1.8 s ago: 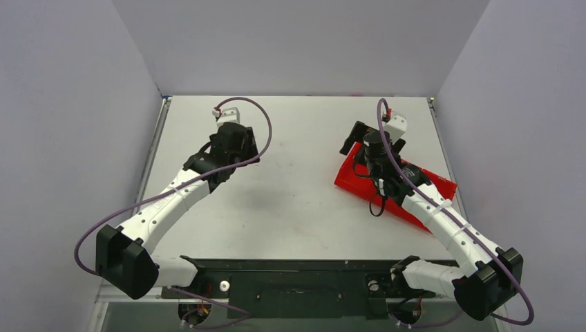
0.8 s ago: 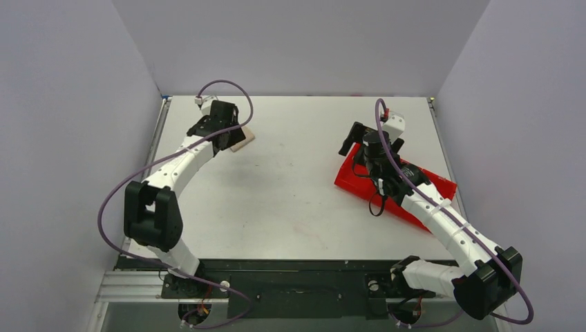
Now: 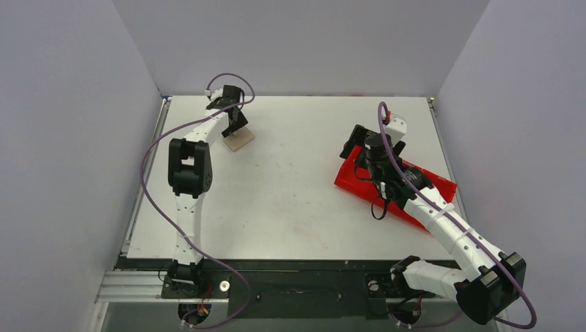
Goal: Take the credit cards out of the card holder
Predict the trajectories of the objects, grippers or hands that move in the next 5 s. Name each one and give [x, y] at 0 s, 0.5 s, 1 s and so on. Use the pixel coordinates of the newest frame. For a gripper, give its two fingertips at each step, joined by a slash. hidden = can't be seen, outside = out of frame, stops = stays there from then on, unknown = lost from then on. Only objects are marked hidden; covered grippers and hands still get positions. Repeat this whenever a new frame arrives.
tan card holder: [239, 139] [245, 155] [252, 170] [258, 186] [271, 203] [275, 208] [277, 207] [277, 203] [277, 198] [279, 198] [284, 200]
robot's left gripper: [230, 132]/[239, 125] [232, 133]/[234, 131] [238, 147]/[238, 147] [251, 179]/[251, 179] [266, 200]/[266, 200] [271, 201]/[271, 201] [271, 201]/[271, 201] [266, 203]/[266, 203] [267, 195]/[267, 195] [270, 195]/[270, 195] [273, 194]/[273, 194]
robot's right gripper: [346, 144]/[372, 154] [346, 150]/[372, 160] [341, 152]/[366, 161] [317, 166]/[342, 171] [287, 191]/[309, 192] [282, 204]/[299, 203] [285, 202]/[292, 202] [285, 200]/[292, 199] [289, 193]/[306, 193] [292, 178]/[311, 180] [286, 185]/[303, 185]

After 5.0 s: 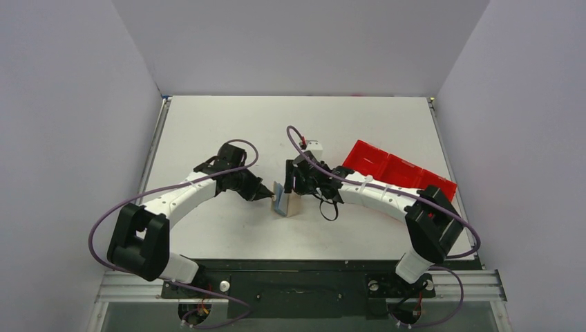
tan card holder: [285, 200] [287, 202] [288, 203] [287, 205] [287, 205] [287, 205] [282, 200] [277, 199] [278, 196] [269, 201] [265, 203]
robot's left gripper: [273, 194]/[273, 194] [271, 196]/[271, 196] [267, 202]/[267, 202] [251, 203]/[256, 199] [255, 202]/[264, 198] [256, 207]/[260, 206] [259, 192]/[259, 192] [272, 185]/[272, 185] [253, 194]/[253, 194] [234, 220]/[234, 220] [237, 208]/[237, 208]
robot's right gripper: [286, 185]/[303, 186] [295, 192]/[305, 192] [301, 198]/[306, 198] [304, 198]/[307, 198] [304, 197]/[306, 197] [304, 197]/[306, 197] [299, 196]/[311, 197] [303, 187]/[318, 188] [304, 187]/[319, 189] [293, 189]/[305, 189] [283, 189]/[286, 189]

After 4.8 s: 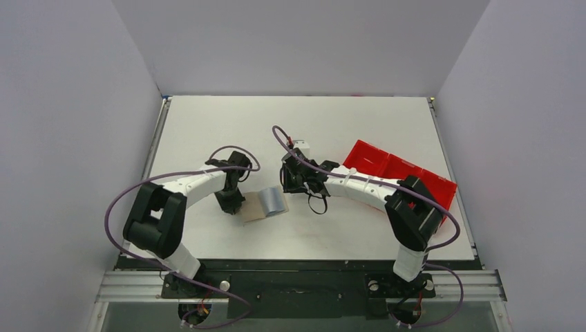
tan card holder: [264, 204] [268, 202] [272, 201] stops
robot's left gripper: [233, 213]/[233, 213] [242, 204]/[242, 204] [238, 194]/[243, 192] [247, 196]/[247, 196] [252, 205]/[252, 205] [254, 204]/[254, 204] [254, 204]/[254, 204] [254, 204]/[254, 204] [254, 204]/[254, 204] [256, 204]/[256, 204] [257, 197]/[257, 197]
robot's right gripper: [284, 188]/[288, 187] [282, 192]/[285, 192] [281, 193]/[284, 193] [280, 197]/[282, 197] [273, 195]/[276, 195] [273, 195]/[280, 195] [279, 190]/[291, 192] [276, 191]/[288, 193] [269, 193]/[282, 195] [259, 193]/[271, 195] [254, 194]/[266, 196]

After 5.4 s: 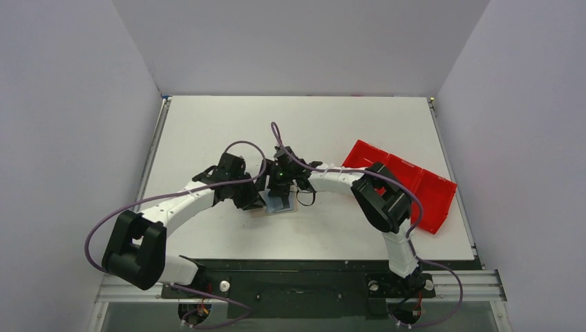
robot's left gripper: [263, 205]/[265, 204] [262, 199]/[264, 198] [256, 198]/[259, 196] [253, 204]/[253, 204] [253, 209]/[253, 209] [253, 209]/[253, 209] [252, 208]/[252, 208] [246, 204]/[246, 204] [248, 201]/[248, 201] [260, 198]/[260, 197] [273, 192]/[276, 191]
robot's right gripper: [252, 191]/[265, 194] [249, 189]/[263, 193] [258, 182]/[273, 185] [270, 187]/[286, 189] [268, 191]/[284, 193] [262, 192]/[278, 194] [251, 196]/[266, 199] [245, 191]/[259, 195] [240, 187]/[255, 191] [257, 177]/[271, 182] [285, 182]/[292, 184]

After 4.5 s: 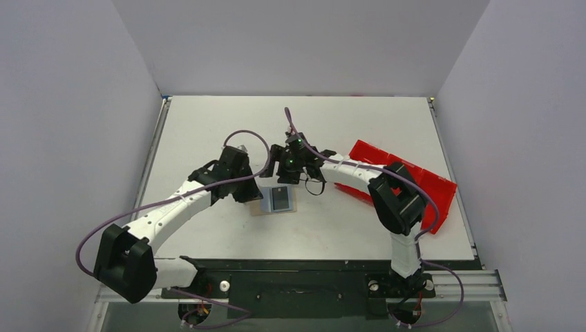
robot's left gripper: [262, 197]/[262, 196] [273, 193]/[276, 192] [269, 194]/[272, 193] [270, 197]/[272, 195] [271, 196]/[273, 195] [271, 196]/[274, 195] [269, 198]/[271, 197] stops
robot's right gripper: [260, 176]/[275, 180] [288, 185]/[293, 186] [287, 192]/[291, 193] [289, 196]/[290, 197] [287, 195]/[287, 195] [285, 195]/[285, 195] stops

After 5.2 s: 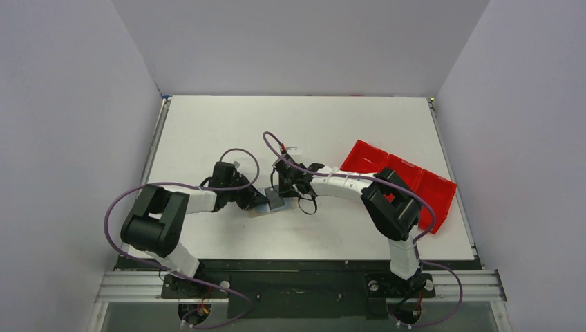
robot's right gripper: [282, 194]/[282, 194] [281, 193]/[281, 193] [281, 193]/[281, 193] [280, 193]/[280, 193] [279, 194]/[279, 194] [276, 193]/[276, 193] [276, 193]/[276, 193] [279, 191]/[279, 191] [279, 192]/[279, 192] [279, 195]/[279, 195] [289, 199]/[294, 198]

